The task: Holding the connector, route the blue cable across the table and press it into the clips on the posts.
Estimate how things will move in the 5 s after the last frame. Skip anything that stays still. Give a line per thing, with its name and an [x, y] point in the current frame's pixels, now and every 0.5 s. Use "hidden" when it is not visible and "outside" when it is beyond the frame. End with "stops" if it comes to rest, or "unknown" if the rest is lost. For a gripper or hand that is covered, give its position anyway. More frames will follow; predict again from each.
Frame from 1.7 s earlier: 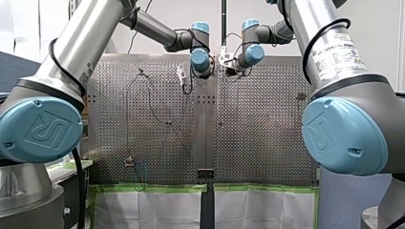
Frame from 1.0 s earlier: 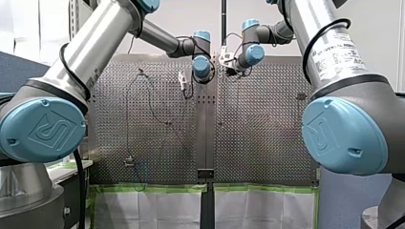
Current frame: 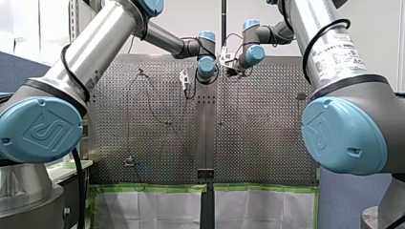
blue cable with connector: [159, 110] [160, 110] [160, 110] [160, 111] [161, 112] [162, 113] [164, 114] [165, 114] stops
robot's left gripper: [205, 78] [202, 81] [200, 76] [202, 85] [203, 93] [206, 106] [205, 127] [204, 137] [208, 130] [208, 130] [210, 126]
robot's right gripper: [228, 72] [227, 75] [226, 79] [226, 84] [230, 98] [234, 108] [236, 116] [238, 126] [241, 124] [244, 122] [248, 123]

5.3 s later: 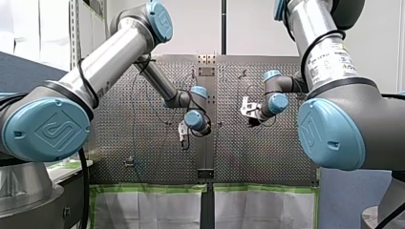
robot's left gripper: [208, 128] [208, 120] [209, 123] [213, 118] [224, 110] [231, 116] [235, 125] [238, 127] [239, 121] [237, 119] [235, 125]
robot's right gripper: [250, 122] [254, 119] [254, 119] [254, 119] [258, 119] [262, 119] stops

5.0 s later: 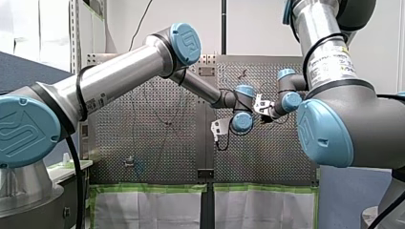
blue cable with connector: [171, 113] [171, 113] [171, 113] [172, 112] [173, 111] [174, 110] [175, 109] [177, 106] [178, 105] stops
robot's left gripper: [235, 125] [236, 123] [237, 121] [237, 121] [237, 121] [233, 118] [234, 102] [235, 89] [238, 82] [237, 80] [235, 75]
robot's right gripper: [263, 119] [262, 119] [262, 118] [260, 117] [256, 110] [257, 108] [258, 100] [259, 80] [259, 73] [259, 70] [257, 70]

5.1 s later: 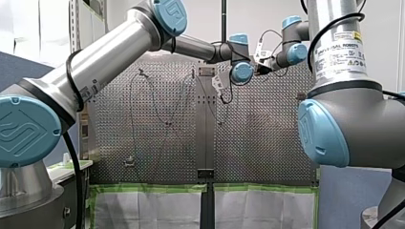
robot's left gripper: [235, 75] [232, 77] [234, 80] [237, 83] [238, 73] [230, 60] [227, 48] [228, 60] [227, 76] [224, 86] [217, 95]

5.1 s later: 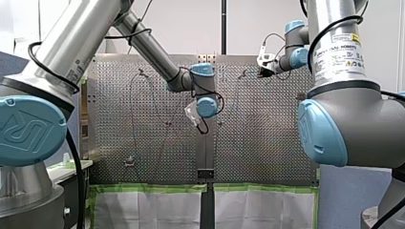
robot's left gripper: [215, 97] [201, 105] [188, 111] [184, 118] [184, 133] [174, 148] [160, 158] stops

